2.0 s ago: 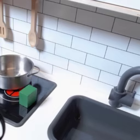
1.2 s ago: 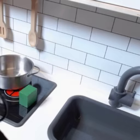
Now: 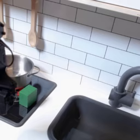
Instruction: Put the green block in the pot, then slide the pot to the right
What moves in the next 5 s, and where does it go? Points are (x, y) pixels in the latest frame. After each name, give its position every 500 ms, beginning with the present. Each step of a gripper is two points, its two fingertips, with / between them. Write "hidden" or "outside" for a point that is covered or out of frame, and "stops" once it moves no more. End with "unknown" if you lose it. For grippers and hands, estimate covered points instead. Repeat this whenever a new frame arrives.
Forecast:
black robot gripper: (0, 105)/(3, 114) (0, 91)/(12, 100) (0, 83)/(21, 92) (6, 83)/(27, 92) (11, 84)/(33, 91) (12, 88)/(33, 95) (16, 92)/(37, 101) (16, 94)/(37, 103) (17, 97)/(37, 105) (18, 98)/(36, 106) (19, 99)/(35, 106)

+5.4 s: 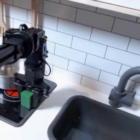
green block: (28, 98) (27, 81) (24, 69) (20, 63) (15, 56) (13, 54) (9, 53) (6, 68) (6, 69) (6, 71) (6, 71)
black robot gripper: (21, 100)/(34, 107) (20, 83)/(33, 90) (18, 71)/(31, 77) (13, 64)/(27, 70) (9, 58)/(23, 64) (7, 55)/(20, 61) (3, 54)/(16, 60) (0, 56)/(15, 62) (0, 63)/(15, 69) (0, 70)/(16, 76) (0, 74)/(16, 80)

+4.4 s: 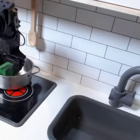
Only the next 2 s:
green block: (6, 70) (6, 71) (9, 76) (12, 80) (15, 83)
steel pot: (13, 72) (13, 72) (15, 76) (18, 80) (20, 83)
black robot gripper: (0, 69)/(16, 75) (0, 73)/(16, 80) (1, 78)/(19, 84) (3, 82)/(22, 88) (5, 84)/(25, 91)

